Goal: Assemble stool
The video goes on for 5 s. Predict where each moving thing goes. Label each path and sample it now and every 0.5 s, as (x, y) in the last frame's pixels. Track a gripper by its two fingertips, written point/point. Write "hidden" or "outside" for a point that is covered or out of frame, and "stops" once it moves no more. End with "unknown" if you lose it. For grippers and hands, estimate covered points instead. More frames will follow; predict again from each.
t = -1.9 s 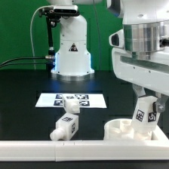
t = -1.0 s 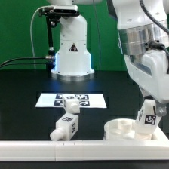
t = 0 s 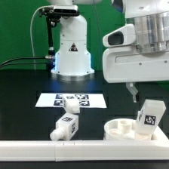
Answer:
white stool leg: (149, 119) (149, 119) (149, 119) (149, 119) (149, 119) (149, 119) (148, 119) (146, 119) (143, 119) stops
gripper: (142, 101)/outside (142, 104)/outside (148, 108)/(163, 99) (154, 111)/(156, 101) (154, 117)/(151, 107) (149, 114)/(156, 109) (144, 113)/(158, 110) (139, 111)/(157, 112) (134, 110)/(150, 113) (136, 109)/(144, 114) (144, 108)/(144, 113)

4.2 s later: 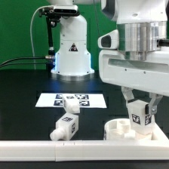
white stool leg: (141, 119) (142, 119) (143, 118) (138, 118) (138, 118) (138, 118) (138, 118) (138, 118) (138, 118) (139, 118) (139, 118)
gripper: (134, 109)/(148, 113) (137, 109)/(144, 114) (147, 108)/(143, 114) (150, 107)/(143, 116) (148, 96)/(158, 105) (142, 95)/(165, 99) (135, 94)/(167, 93) (133, 102)/(164, 97) (133, 105)/(158, 98) (129, 115)/(150, 109) (132, 114)/(147, 111)

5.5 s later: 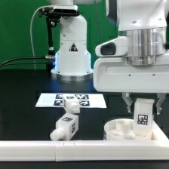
white stool leg: (143, 118) (145, 118) (149, 119) stops
gripper: (136, 112)/(153, 113) (138, 111)/(153, 114) (148, 109)/(152, 114) (148, 108)/(152, 116) (142, 99)/(164, 106) (138, 101)/(167, 103) (132, 108)/(164, 104) (143, 105)/(163, 98) (148, 109)/(152, 100) (154, 119)/(148, 109) (151, 116)/(149, 111)

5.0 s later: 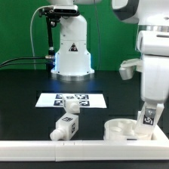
white stool leg: (149, 120) (146, 117) (137, 117) (126, 119) (120, 120) (114, 120) (111, 120) stops
round white stool seat: (128, 132) (127, 127) (126, 126) (127, 128) (127, 130) (128, 131) (127, 132) stops
gripper: (151, 116)/(149, 111) (141, 112)/(153, 108) (133, 111)/(149, 111) (122, 111)/(139, 114) (116, 111)/(130, 117) (111, 111)/(118, 118) (109, 108)/(117, 120) (100, 88)/(113, 98) (99, 86)/(113, 97) (92, 86)/(109, 94) (88, 87)/(113, 94)

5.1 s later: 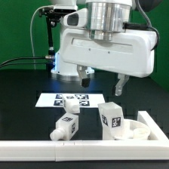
white stool leg: (71, 104) (71, 104) (71, 104) (71, 104) (71, 104) (71, 104) (71, 104) (71, 104) (67, 102) (62, 101) (59, 100)
gripper: (87, 87)/(113, 94) (76, 88)/(107, 91) (67, 91)/(96, 91) (62, 94)/(90, 92) (58, 97)/(84, 95) (58, 98)/(84, 96) (59, 101)/(83, 100) (59, 103)/(82, 102) (64, 104)/(78, 104) (60, 102)/(68, 98) (57, 102)/(61, 97)

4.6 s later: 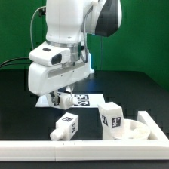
white stool leg: (61, 100) (59, 100) (55, 99) (51, 99) (48, 100) (46, 104) stops
gripper: (58, 102)/(66, 98) (59, 102)/(62, 97) (61, 102)/(59, 97) (58, 101)/(49, 96) (54, 101)/(43, 97) (56, 105)/(40, 97) (54, 99)/(38, 88) (48, 98)/(37, 87) (42, 98)/(47, 88) (42, 98)/(56, 91) (36, 96)/(60, 94)

